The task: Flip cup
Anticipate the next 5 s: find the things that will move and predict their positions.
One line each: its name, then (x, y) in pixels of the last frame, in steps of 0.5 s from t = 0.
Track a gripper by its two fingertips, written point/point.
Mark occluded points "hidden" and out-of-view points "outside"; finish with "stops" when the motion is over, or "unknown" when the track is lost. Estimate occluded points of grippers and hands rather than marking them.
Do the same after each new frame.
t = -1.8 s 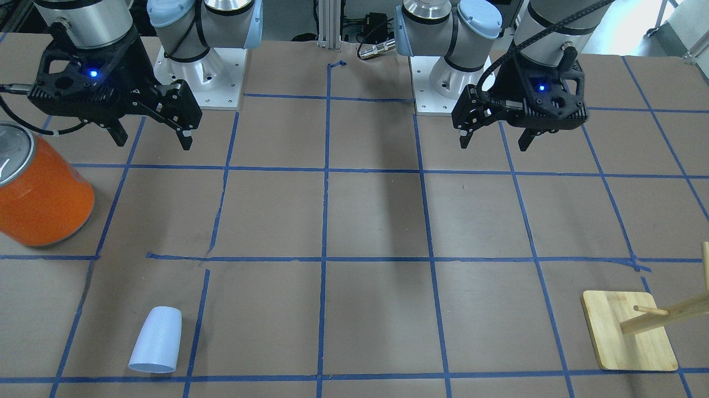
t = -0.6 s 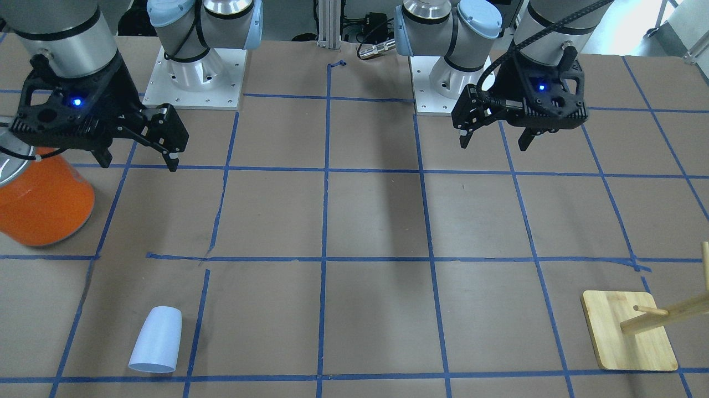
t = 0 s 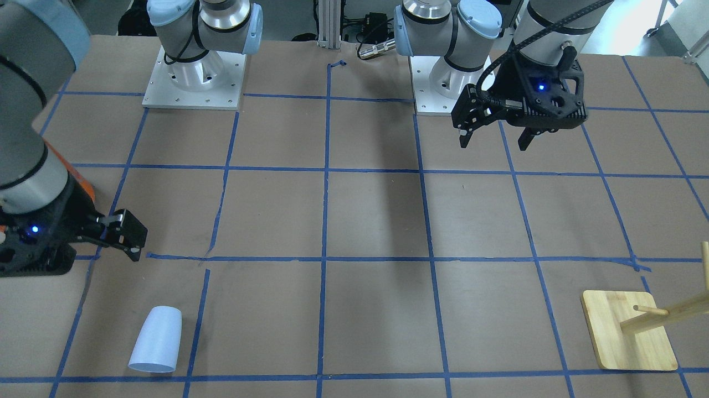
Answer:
light blue cup: (156, 339) (156, 339) (156, 339) (178, 338) (221, 336) (261, 329) (292, 311) (324, 294) (348, 280) (352, 277) (352, 276)
robot's right gripper: (137, 250)/(77, 252) (161, 320)/(110, 322) (179, 340)/(132, 342) (181, 345)/(138, 347) (194, 344)/(153, 349) (302, 308)/(264, 323) (350, 278)/(325, 306) (351, 267)/(350, 300) (352, 261)/(358, 293) (355, 255)/(362, 290) (354, 241)/(360, 280)

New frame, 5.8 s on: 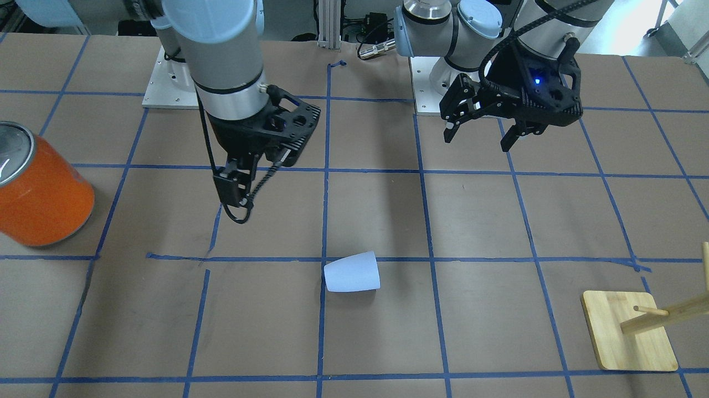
light blue cup: (352, 273) (352, 273) (352, 273) (352, 273) (352, 273) (352, 273) (351, 274) (352, 275) (359, 279) (386, 292) (464, 296)
robot's left gripper: (499, 149)/(448, 141) (471, 183)/(433, 171) (441, 223)/(413, 213) (421, 251)/(397, 243) (402, 264)/(382, 257) (384, 273)/(364, 267) (369, 275)/(351, 269) (358, 275)/(352, 274) (359, 280)/(357, 280) (380, 295)/(378, 296) (454, 296)/(452, 297)
robot's right gripper: (274, 161)/(250, 203) (237, 140)/(186, 168) (225, 137)/(164, 147) (211, 138)/(151, 139) (211, 131)/(152, 129) (210, 126)/(151, 124) (203, 135)/(141, 134) stops

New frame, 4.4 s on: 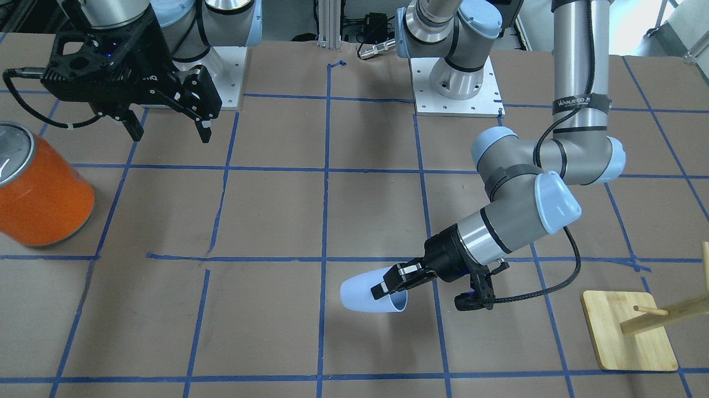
light blue cup: (373, 292) (454, 295) (481, 305) (500, 315) (520, 326) (513, 323) stops
robot's left gripper: (375, 294)/(373, 294) (441, 296)/(438, 296) (513, 308)/(510, 308) (524, 327)/(521, 327) (514, 331)/(512, 331) (504, 328)/(501, 328) (518, 314)/(491, 317) (494, 233)/(447, 236) (483, 163)/(431, 164) (508, 138)/(451, 139) (512, 136)/(456, 137)

